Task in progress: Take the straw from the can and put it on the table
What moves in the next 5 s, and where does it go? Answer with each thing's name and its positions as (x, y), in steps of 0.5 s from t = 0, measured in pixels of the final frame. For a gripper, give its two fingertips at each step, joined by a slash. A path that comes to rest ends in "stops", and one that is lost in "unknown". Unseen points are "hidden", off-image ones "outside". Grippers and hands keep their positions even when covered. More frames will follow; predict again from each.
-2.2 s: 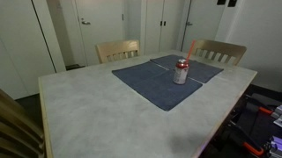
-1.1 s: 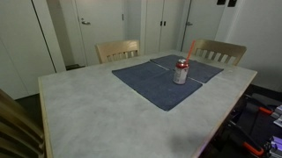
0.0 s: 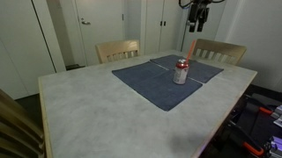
gripper: (198, 32)/(192, 32) (203, 36)/(197, 35) (203, 40)/(197, 39) (200, 42)/(193, 41) (197, 42)/(190, 42) (192, 45)/(189, 45) (192, 45)/(190, 45) (195, 46)/(189, 46) (192, 46)/(185, 44) stops

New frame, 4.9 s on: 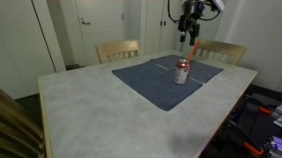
orange straw: (188, 61) (188, 61) (188, 61) (188, 61) (188, 61) (189, 61) (191, 59) (192, 55) (194, 50) (195, 44) (192, 39)
gripper: (191, 46)/(183, 43) (198, 48)/(190, 46) (199, 49)/(192, 48) (197, 51)/(195, 51) (196, 51)/(195, 51) (197, 51)/(196, 51) (199, 48)/(198, 48) (201, 42)/(200, 42) (202, 35)/(201, 35) (206, 27)/(205, 27) (207, 22)/(206, 21)

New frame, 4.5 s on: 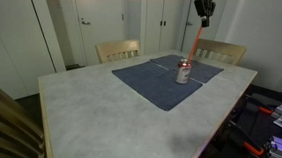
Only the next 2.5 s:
orange straw: (195, 45) (192, 39) (190, 34) (178, 34) (165, 43) (160, 50)
gripper: (206, 27)/(205, 27) (207, 22)/(206, 22) (206, 17)/(205, 17) (190, 16)/(189, 16) (174, 30)/(173, 30) (170, 44)/(169, 44)

